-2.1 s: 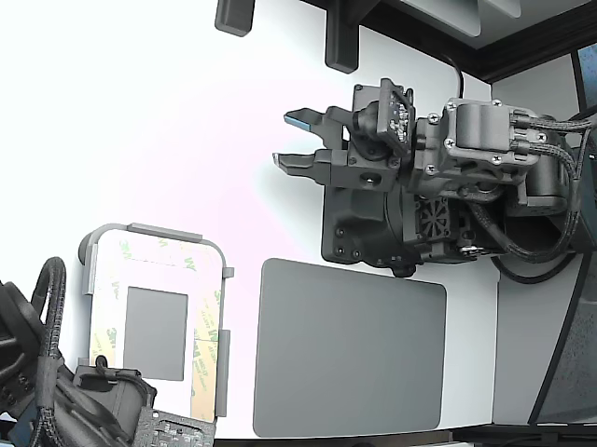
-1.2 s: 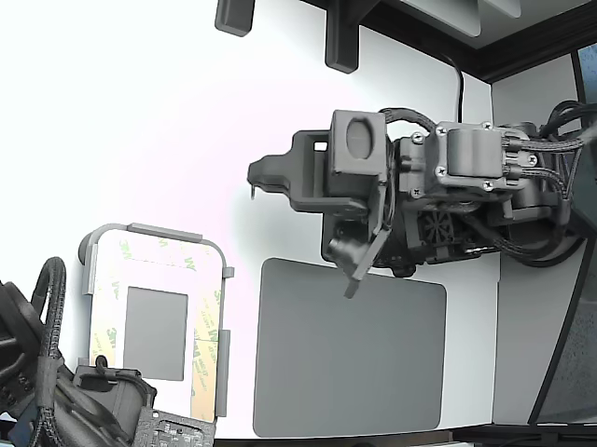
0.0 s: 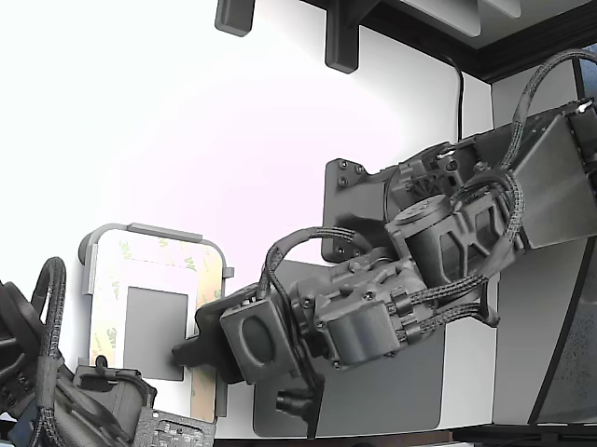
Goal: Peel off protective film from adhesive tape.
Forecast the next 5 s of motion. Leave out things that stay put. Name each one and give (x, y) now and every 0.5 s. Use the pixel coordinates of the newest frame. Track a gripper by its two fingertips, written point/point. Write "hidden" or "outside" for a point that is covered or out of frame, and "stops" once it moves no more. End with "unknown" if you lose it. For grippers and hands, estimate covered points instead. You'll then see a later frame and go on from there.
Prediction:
right gripper: (173, 352)/(176, 356) (168, 376)/(172, 380) (168, 390)/(172, 393) (166, 395)/(170, 398) (166, 397)/(170, 400) (167, 400)/(171, 403) stops

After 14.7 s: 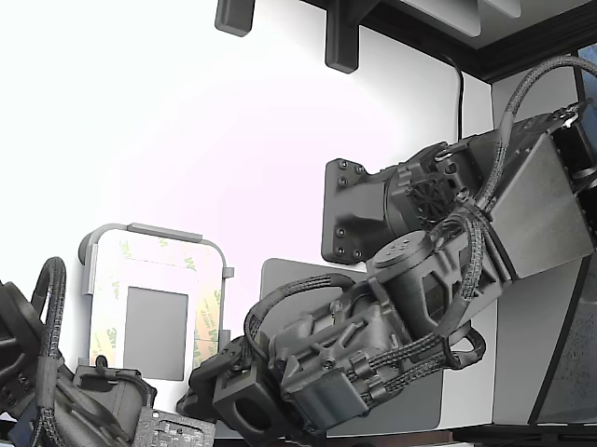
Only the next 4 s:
right gripper: (177, 405)/(181, 408) (179, 404)/(183, 407) (180, 404)/(184, 406) (180, 402)/(183, 405) (176, 399)/(180, 403) (173, 394)/(177, 397) (176, 378)/(180, 382) (217, 303)/(225, 311) (273, 154)/(268, 188)

